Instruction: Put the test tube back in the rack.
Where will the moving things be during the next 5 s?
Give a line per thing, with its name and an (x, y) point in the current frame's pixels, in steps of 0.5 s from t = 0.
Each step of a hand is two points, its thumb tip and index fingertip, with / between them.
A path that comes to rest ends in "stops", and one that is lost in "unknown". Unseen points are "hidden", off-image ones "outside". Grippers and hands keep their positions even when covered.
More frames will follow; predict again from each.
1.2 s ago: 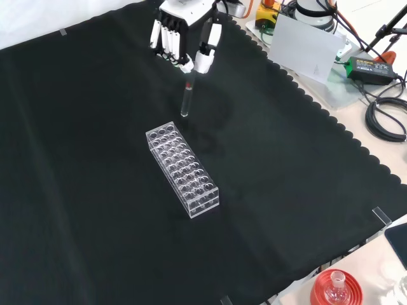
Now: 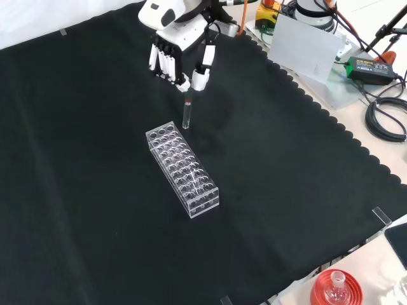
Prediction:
glass test tube: (188, 106) (187, 108) (186, 114) (179, 120) (176, 123) (177, 125) (178, 126) (179, 127) stops
white five-fingered robot hand: (196, 87)/(185, 88) (195, 90)/(183, 91) (193, 96)/(181, 98) (185, 103)/(173, 105) (181, 107)/(169, 109) (183, 109)/(171, 111) (184, 111)/(172, 113) (186, 113)/(174, 115) (187, 114)/(176, 117) (189, 117)/(177, 119) (188, 119)/(176, 121)

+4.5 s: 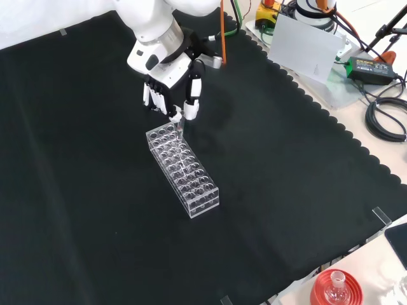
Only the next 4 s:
glass test tube: (181, 129) (180, 130) (179, 130) (178, 130) (180, 132) (183, 136) (183, 138) stops
clear acrylic test tube rack: (182, 170) (182, 170) (182, 170) (182, 170) (184, 172) (186, 174) stops
white five-fingered robot hand: (189, 117)/(177, 119) (188, 119)/(176, 121) (185, 120)/(174, 122) (183, 119)/(172, 121) (185, 122)/(174, 124) (189, 127)/(179, 129) (189, 129)/(178, 131) (189, 130)/(178, 133) (189, 132)/(177, 135)

